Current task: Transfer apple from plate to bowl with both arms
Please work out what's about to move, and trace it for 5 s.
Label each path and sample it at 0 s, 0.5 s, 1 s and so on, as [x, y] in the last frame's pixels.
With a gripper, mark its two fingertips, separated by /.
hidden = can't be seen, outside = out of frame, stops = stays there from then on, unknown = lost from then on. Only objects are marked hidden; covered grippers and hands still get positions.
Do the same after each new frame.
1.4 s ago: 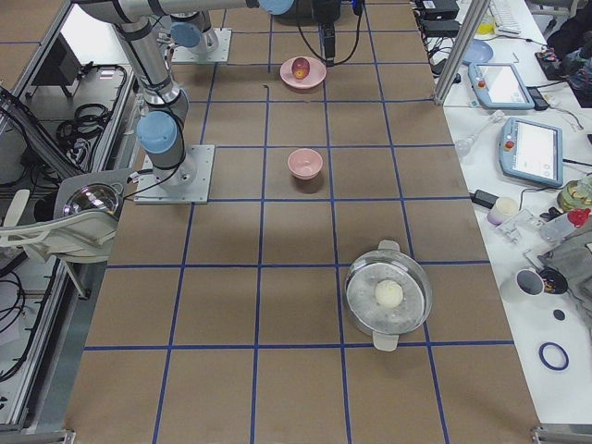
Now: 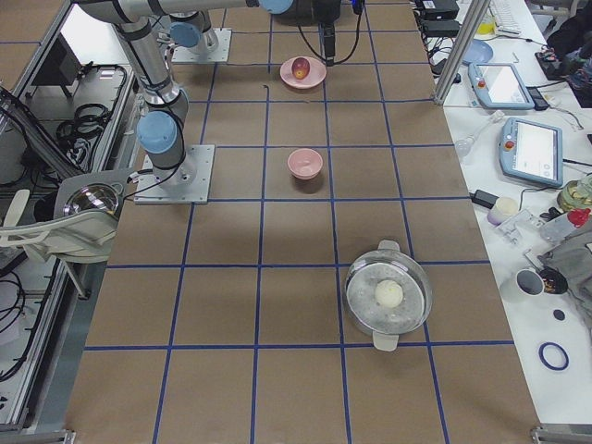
pink bowl: [304, 164] [304, 164] [304, 164] [304, 164] [304, 164] [304, 164] [304, 165] [304, 165] [303, 147] [302, 124] [302, 116]
right gripper: [330, 67]/[329, 62] [330, 75]/[329, 71] [329, 84]/[329, 79] [327, 102]/[327, 97] [319, 149]/[319, 143] [314, 162]/[314, 157] [310, 171]/[310, 166] [305, 179]/[305, 175] [304, 161]/[304, 158] [304, 138]/[304, 135] [307, 124]/[307, 120]

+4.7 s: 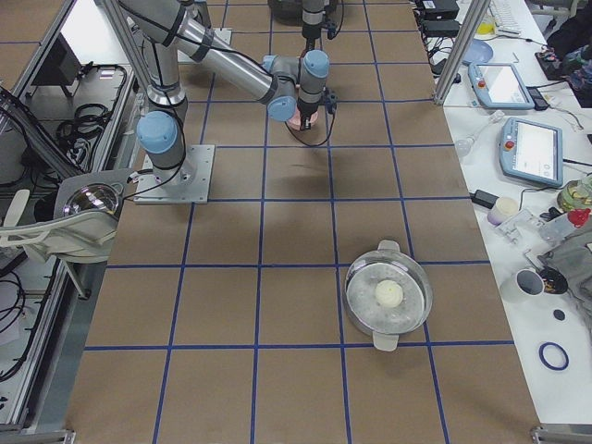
red apple: hidden hidden [310, 82] [308, 91] [305, 106] [303, 113] stops
right gripper: [304, 130]/[304, 126] [308, 121]/[308, 116] [313, 112]/[313, 106] [316, 100]/[316, 95] [320, 87]/[320, 81] [322, 79]/[322, 74] [322, 76]/[322, 71] stops
left gripper: [308, 63]/[308, 55] [309, 73]/[309, 64] [310, 82]/[310, 74] [310, 95]/[309, 87] [308, 112]/[306, 102] [310, 109]/[308, 98] [316, 93]/[313, 81] outside outside outside outside

